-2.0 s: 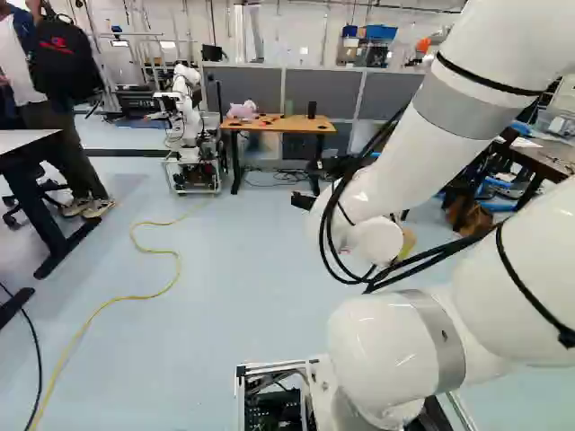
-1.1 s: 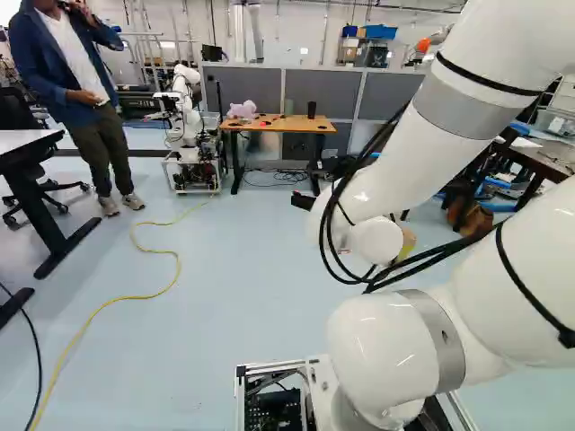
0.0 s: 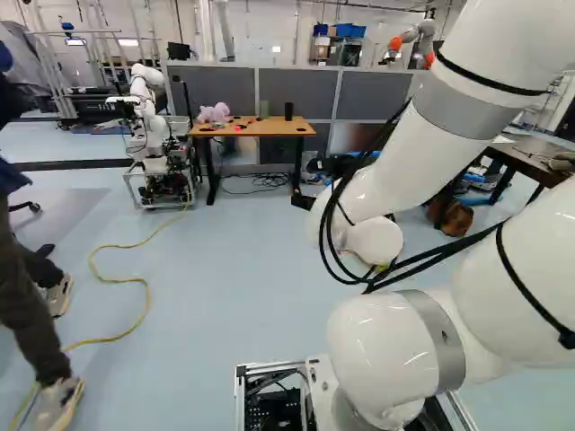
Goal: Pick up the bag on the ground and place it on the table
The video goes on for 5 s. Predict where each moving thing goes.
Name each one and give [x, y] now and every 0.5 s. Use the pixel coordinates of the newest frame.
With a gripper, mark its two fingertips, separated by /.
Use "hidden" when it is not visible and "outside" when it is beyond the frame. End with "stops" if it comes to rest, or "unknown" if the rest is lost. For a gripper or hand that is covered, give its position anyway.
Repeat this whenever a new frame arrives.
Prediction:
brown paper bag with yellow lemon print: [372, 251] [358, 258] [349, 268] [347, 278] [326, 289] [316, 303] [307, 318] stops
robot's right gripper: [297, 193]/[336, 192] [297, 193]/[336, 192] [297, 193]/[336, 192] [297, 193]/[336, 192] [297, 193]/[336, 192] [297, 193]/[336, 192] [297, 193]/[336, 192] [296, 196]/[334, 195] [293, 209]/[329, 207] [291, 221]/[325, 217] [287, 231]/[320, 226]

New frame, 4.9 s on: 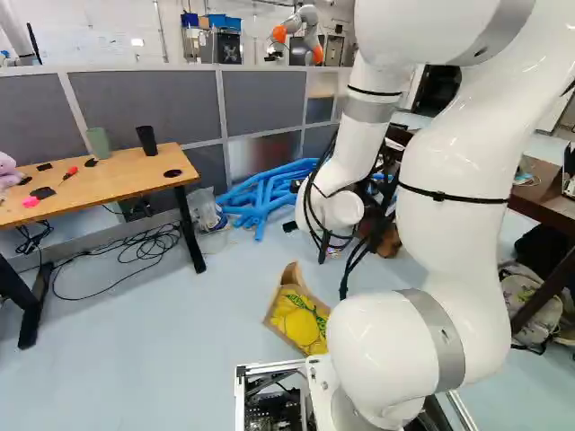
robot's right gripper: [288, 229]/[321, 224] [286, 241]/[318, 234] [286, 253]/[316, 245] [289, 267]/[318, 257] [293, 276]/[320, 265] [296, 281]/[322, 269] [297, 285]/[322, 274] [297, 292]/[321, 280] [298, 300]/[317, 282] [300, 307]/[313, 285] [299, 312]/[312, 290]

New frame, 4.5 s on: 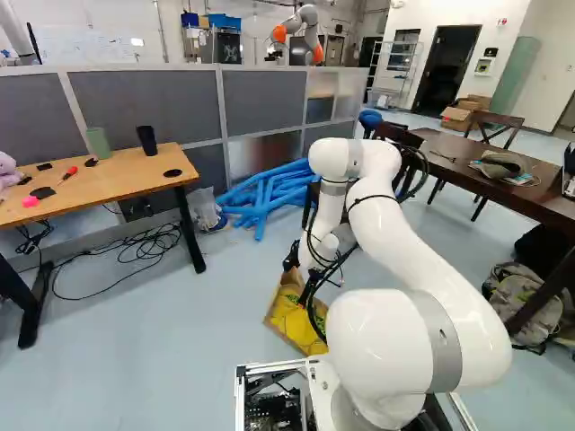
brown paper bag with yellow lemon print: [307, 318] [307, 318] [307, 318] [307, 318] [307, 318] [308, 315] [309, 310] [309, 305] [311, 297] [314, 289] [316, 283]
robot's right gripper: [300, 307]/[313, 285] [299, 312]/[312, 290] [299, 316]/[311, 294] [300, 316]/[309, 301] [304, 310]/[304, 309] [304, 308]/[304, 307] [305, 301]/[305, 300] [306, 294]/[307, 293] [307, 284]/[308, 283] [308, 275]/[309, 274] [309, 270]/[310, 269]

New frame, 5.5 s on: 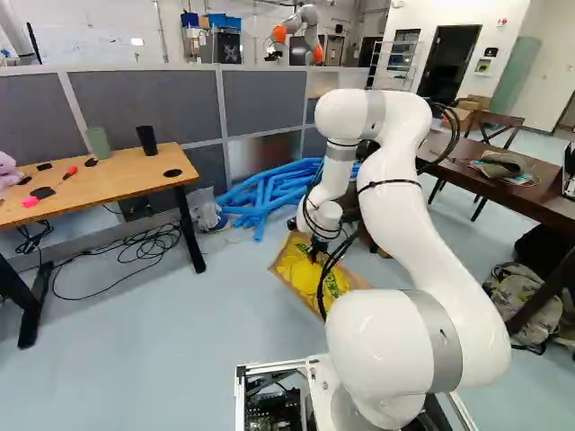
brown paper bag with yellow lemon print: [319, 277] [321, 274] [323, 269] [324, 263] [325, 254] [325, 247] [321, 241] [312, 236] [304, 230] [299, 221] [300, 215]
robot's right gripper: [311, 264]/[312, 263] [313, 261]/[314, 260] [315, 259]/[316, 259] [315, 249]/[316, 249] [314, 238]/[315, 237] [314, 233]/[315, 232] [311, 229]/[312, 229] [303, 224]/[304, 224] [294, 217]/[295, 216] [290, 206]/[291, 206] [290, 200]/[291, 200]

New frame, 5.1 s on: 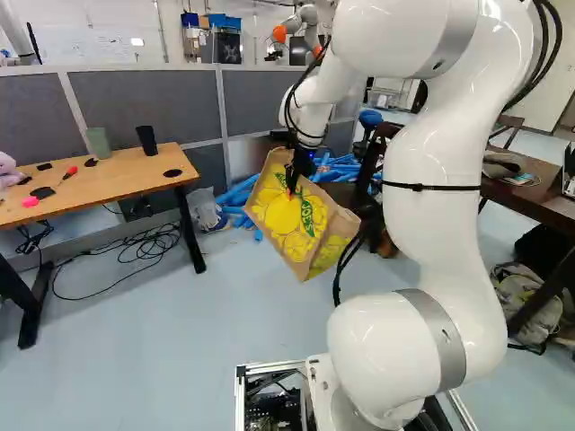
brown paper bag with yellow lemon print: [300, 215] [307, 203] [308, 193] [310, 187] [311, 181] [312, 171] [313, 160] [313, 150] stops
robot's right gripper: [290, 199]/[291, 199] [295, 190]/[296, 190] [296, 180]/[297, 180] [296, 173]/[298, 173] [297, 167]/[298, 167] [297, 158]/[298, 157] [297, 147]/[298, 147] [297, 137]/[298, 137] stops

